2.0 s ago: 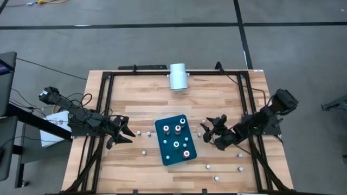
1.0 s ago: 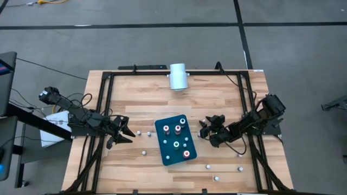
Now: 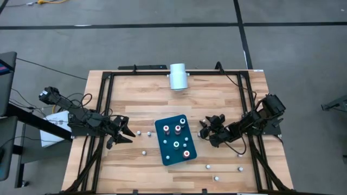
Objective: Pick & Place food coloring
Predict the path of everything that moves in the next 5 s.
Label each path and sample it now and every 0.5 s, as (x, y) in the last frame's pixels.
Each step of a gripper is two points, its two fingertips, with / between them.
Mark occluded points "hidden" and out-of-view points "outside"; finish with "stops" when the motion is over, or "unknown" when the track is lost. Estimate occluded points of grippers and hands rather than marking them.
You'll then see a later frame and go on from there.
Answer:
small silver cap: (204, 122) (203, 121) (201, 120) (200, 120) (195, 122) (189, 129) (183, 137) (181, 137) (184, 134) stops
robot's right gripper: (200, 121)/(205, 117) (202, 120)/(204, 118) (202, 120)/(203, 119) (195, 119)/(196, 118) (191, 112)/(192, 111) (181, 132)/(181, 130) (177, 138)/(177, 136) (176, 138)/(177, 137) (180, 135)/(181, 133) stops

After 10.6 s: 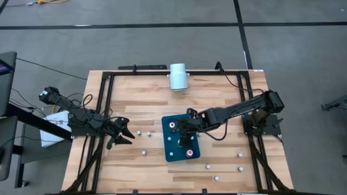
robot's right gripper: (179, 131)/(180, 127) (182, 130)/(183, 126) (185, 130)/(186, 126) (193, 130)/(194, 127) (209, 135)/(211, 132) (219, 148)/(222, 145) (219, 148)/(222, 145) (215, 165)/(217, 162) (209, 171)/(211, 168) (210, 170)/(212, 168) (211, 171)/(214, 168)

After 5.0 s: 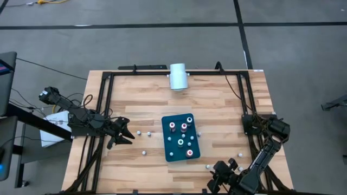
robot's right gripper: (211, 171)/(214, 168) (212, 174)/(218, 167) (207, 178)/(212, 169) (217, 187)/(220, 178) (214, 187)/(217, 178) (215, 185)/(218, 176) (217, 182)/(220, 174) (212, 182)/(216, 174) stops

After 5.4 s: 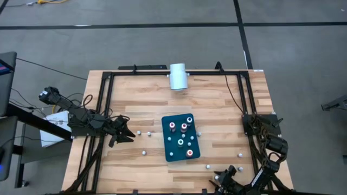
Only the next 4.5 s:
small silver cap: (216, 178) (216, 178) (216, 178) (217, 178) (217, 177) (217, 176) (223, 176) (226, 172) (220, 162) (206, 149)
robot's right gripper: (210, 179)/(214, 171) (210, 179)/(214, 172) (210, 179)/(215, 172) (211, 179)/(215, 173) (213, 177)/(215, 174) (214, 176)/(215, 174) (217, 177)/(219, 175) (221, 171)/(222, 169) (214, 163)/(215, 161) (199, 149)/(200, 147)

